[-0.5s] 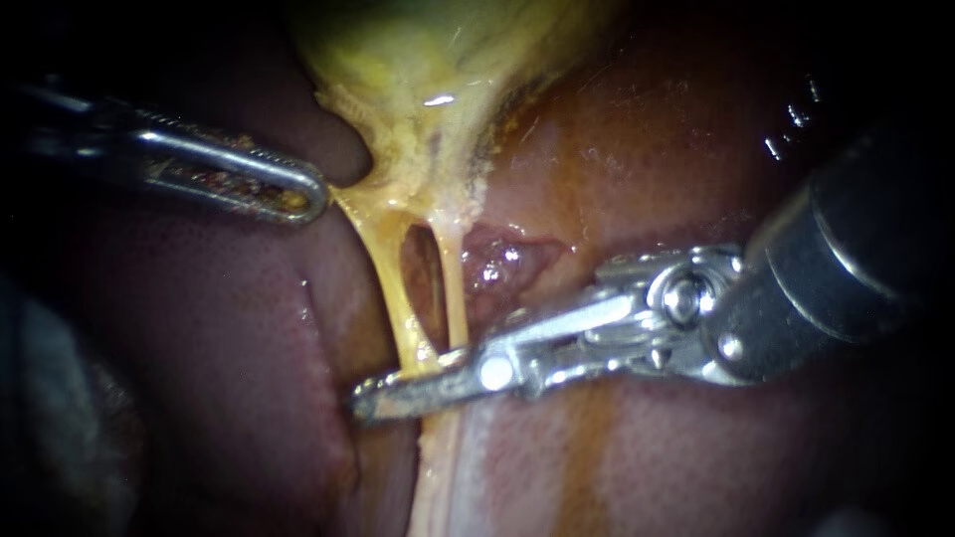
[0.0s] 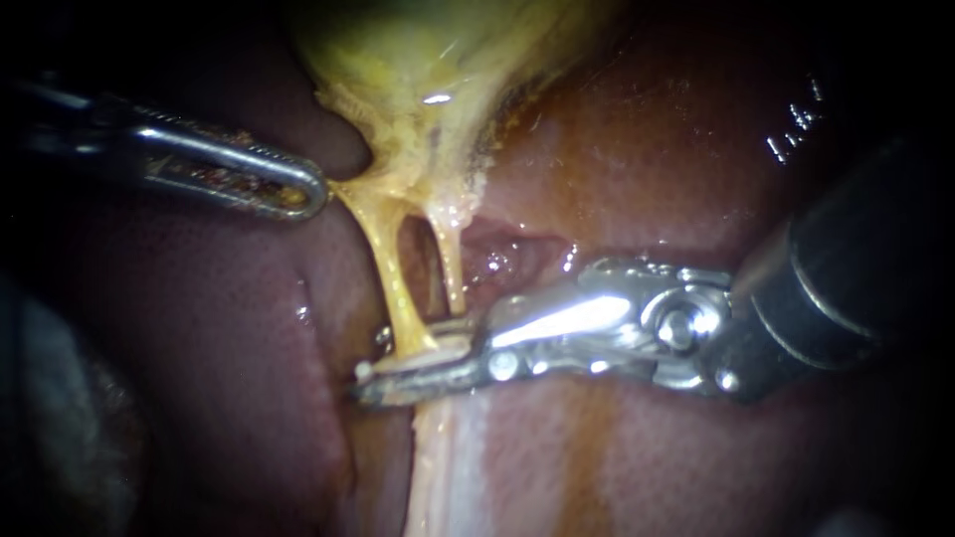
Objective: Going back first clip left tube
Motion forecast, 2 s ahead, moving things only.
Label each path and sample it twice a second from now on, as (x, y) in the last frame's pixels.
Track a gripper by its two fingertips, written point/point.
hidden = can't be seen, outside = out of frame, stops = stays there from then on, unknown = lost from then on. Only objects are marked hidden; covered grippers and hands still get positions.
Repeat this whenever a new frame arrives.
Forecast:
yellow tube (cystic duct): (395, 294) (395, 291) (405, 295) (415, 298) (422, 301)
left gripper: (324, 198)/(328, 189) (324, 200)/(328, 191) (344, 204)/(348, 195) (363, 208)/(368, 199) (379, 212)/(384, 203)
right gripper: (352, 394)/(376, 339) (354, 367)/(382, 291) (430, 365)/(450, 280) (506, 364)/(518, 270) (567, 362)/(573, 261)

